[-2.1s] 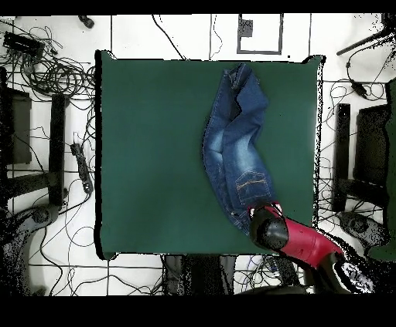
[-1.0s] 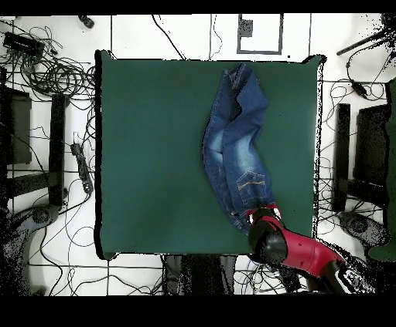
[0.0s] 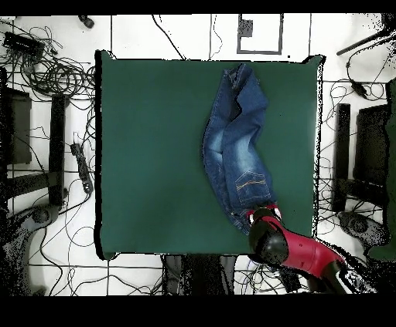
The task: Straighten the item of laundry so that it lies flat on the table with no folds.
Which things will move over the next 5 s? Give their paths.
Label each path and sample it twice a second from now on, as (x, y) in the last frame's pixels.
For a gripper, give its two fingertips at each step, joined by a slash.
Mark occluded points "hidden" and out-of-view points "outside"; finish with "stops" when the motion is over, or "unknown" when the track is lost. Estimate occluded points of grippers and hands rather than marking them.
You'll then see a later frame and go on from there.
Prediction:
blue jeans: (238, 154) (238, 154) (238, 154) (237, 155) (234, 160) (230, 169) (228, 174) stops
gripper: (258, 207)/(269, 204) (263, 206)/(263, 206) (263, 206)/(263, 206) (259, 209)/(259, 209) (246, 227)/(246, 227) (233, 241)/(233, 241) (226, 244)/(237, 243) (225, 245)/(236, 243) (222, 242)/(234, 240) (217, 238)/(229, 235) (220, 225)/(231, 223)

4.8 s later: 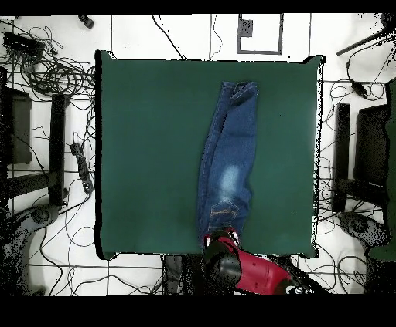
gripper: (218, 234)/(229, 231) (220, 221)/(231, 219) (221, 203)/(232, 199) (218, 193)/(229, 189) (225, 177)/(237, 173) (229, 161)/(241, 157) (229, 147)/(241, 143) (229, 145)/(240, 140) (227, 144)/(238, 140) (228, 143)/(238, 139) (225, 140)/(236, 136)

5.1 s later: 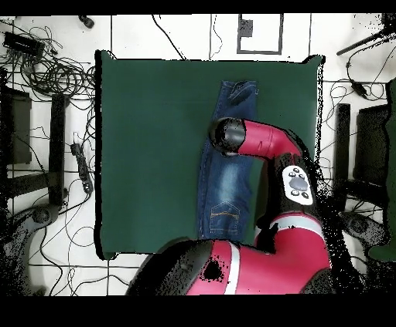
gripper: (222, 139)/(233, 135) (217, 133)/(228, 129) (222, 126)/(233, 122) (227, 123)/(238, 119) (228, 123)/(240, 119) (228, 120)/(239, 116) (228, 119)/(239, 116) (226, 119)/(237, 115) (221, 113)/(232, 109) (217, 94)/(229, 90) (218, 73)/(230, 69)

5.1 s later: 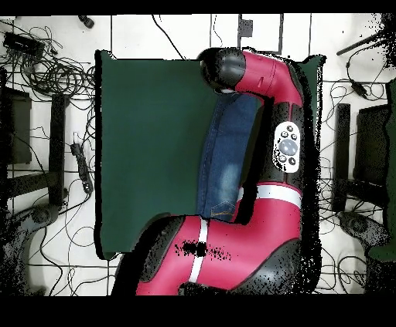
gripper: (218, 73)/(230, 69) (221, 80)/(233, 76) (225, 92)/(237, 88) (233, 100)/(244, 93) (231, 100)/(241, 93) (233, 84)/(243, 76) (233, 81)/(242, 73) (221, 107)/(230, 99) (216, 109)/(225, 102) (217, 108)/(225, 100) (220, 105)/(229, 97)

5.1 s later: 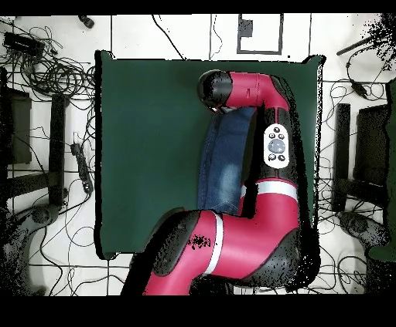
blue jeans: (226, 175) (228, 174) (228, 174) (228, 174) (228, 174) (228, 171) (228, 168) stops
gripper: (223, 105)/(232, 97) (228, 104)/(237, 96) (230, 104)/(239, 96) (233, 101)/(236, 98) (234, 100)/(234, 100) (230, 91)/(230, 91) (230, 86)/(230, 86) (228, 80)/(239, 74) (229, 73)/(240, 66) (219, 87)/(229, 79) (225, 85)/(235, 77)

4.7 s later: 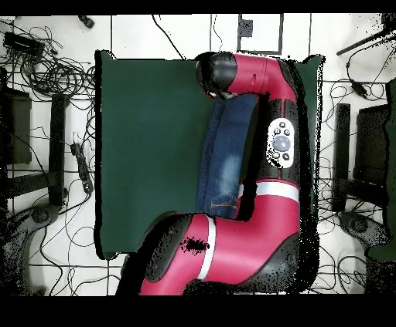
gripper: (220, 90)/(230, 81) (230, 82)/(241, 73) (246, 73)/(257, 64) (247, 74)/(258, 65) (243, 80)/(254, 71) (240, 90)/(249, 82) (239, 99)/(249, 91) (246, 95)/(246, 95) (246, 92)/(246, 92) (254, 79)/(254, 79) (251, 82)/(260, 76)

